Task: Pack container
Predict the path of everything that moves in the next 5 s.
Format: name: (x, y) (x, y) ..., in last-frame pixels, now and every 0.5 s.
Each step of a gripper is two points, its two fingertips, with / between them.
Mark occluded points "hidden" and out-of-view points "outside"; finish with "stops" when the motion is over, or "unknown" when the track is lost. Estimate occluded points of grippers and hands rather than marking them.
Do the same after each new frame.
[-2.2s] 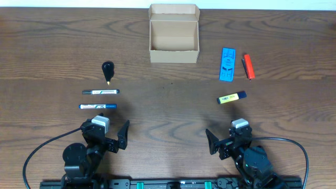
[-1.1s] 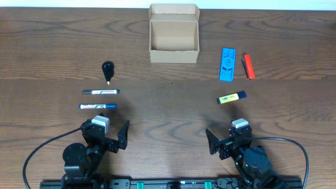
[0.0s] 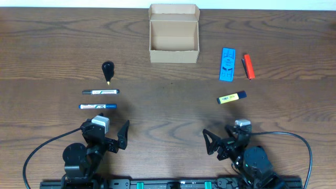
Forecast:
open cardboard box: (174, 34) (174, 34) (174, 34) (174, 34) (176, 38) (171, 53) (165, 67) (167, 69) stops
robot's right gripper: (205, 131)/(226, 126) (201, 123)/(222, 120) (198, 58)/(225, 60) (188, 39)/(212, 40) (201, 44)/(201, 44) (196, 59)/(196, 59) (192, 75)/(192, 75) (191, 79)/(197, 79) (188, 76)/(208, 75) (225, 58)/(253, 62) (216, 60)/(240, 65)

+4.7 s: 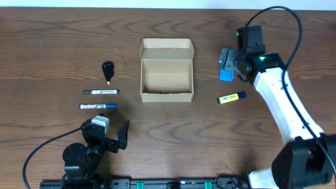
blue rectangular eraser: (227, 65) (227, 65) (227, 65) (227, 65) (225, 64) (218, 60) (187, 58) (173, 61) (169, 64) (166, 71) (165, 81)
robot's right gripper: (223, 59)/(249, 64) (216, 60)/(238, 65) (218, 61)/(239, 68) (217, 65)/(235, 69) (220, 68)/(230, 70) (219, 57)/(230, 60) (178, 53)/(191, 52) (164, 72)/(177, 71) (165, 72)/(177, 72) (158, 82)/(166, 73) (166, 87)/(170, 76)

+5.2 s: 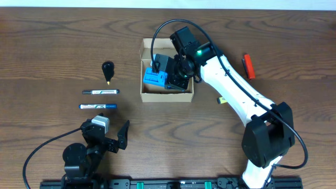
blue rectangular eraser: (166, 79) (165, 85) (165, 88) stops
red stapler: (248, 67) (248, 67) (248, 67) (248, 67) (248, 67) (248, 67) (248, 67) (229, 68) (198, 69) (171, 70) (169, 71)
robot's right gripper: (166, 86)/(169, 75) (166, 90)/(167, 79) (166, 93)/(168, 76) (189, 53)/(202, 37) (249, 47)/(270, 44) (242, 61)/(260, 60) (243, 67)/(250, 67) (242, 71)/(245, 71) (193, 41)/(197, 38) (167, 74)/(169, 70) (162, 74)/(162, 70)

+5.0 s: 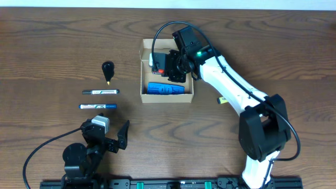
red stapler: (169, 71) (164, 71) (160, 71) stops
yellow highlighter with dark cap: (232, 98) (232, 98) (232, 98) (232, 98) (232, 98) (232, 98) (232, 98) (232, 98) (232, 95) (217, 76) (190, 62)
robot's right gripper: (163, 74)/(163, 70) (158, 73)/(158, 69) (156, 74)/(156, 67) (157, 73)/(159, 61) (203, 64)/(219, 52) (229, 80)/(248, 91) (225, 89)/(236, 104) (226, 95)/(234, 107) (229, 99)/(232, 103) (221, 65)/(224, 68) (180, 62)/(187, 63)

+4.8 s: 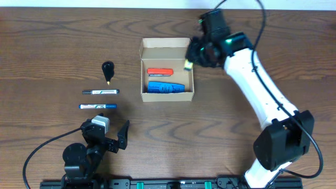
yellow highlighter with dark cap: (192, 56) (186, 74) (187, 80) stops
robot's left gripper: (103, 114)/(127, 122) (103, 114)/(127, 122) (103, 114)/(127, 122) (103, 114)/(127, 122) (103, 114)/(127, 122) (103, 118)/(127, 123) (79, 93)/(108, 91) (92, 67)/(116, 68) (95, 69)/(118, 69) (100, 73)/(115, 74) (103, 73)/(112, 73)
robot's right gripper: (188, 56)/(193, 58) (183, 75)/(189, 75) (181, 77)/(193, 78) (191, 73)/(205, 72) (204, 104)/(224, 101) (205, 111)/(233, 106) stops

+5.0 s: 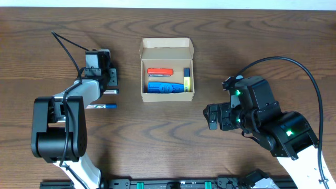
robot's left gripper: (103, 73)/(112, 73) (103, 66)/(110, 66) (143, 64)/(150, 70) (159, 72)/(163, 79) (156, 69)/(163, 83) (127, 62)/(144, 75) (80, 82)/(99, 67) (97, 92)/(108, 73) (101, 95)/(109, 78) (103, 98)/(109, 83) (104, 97)/(109, 86)

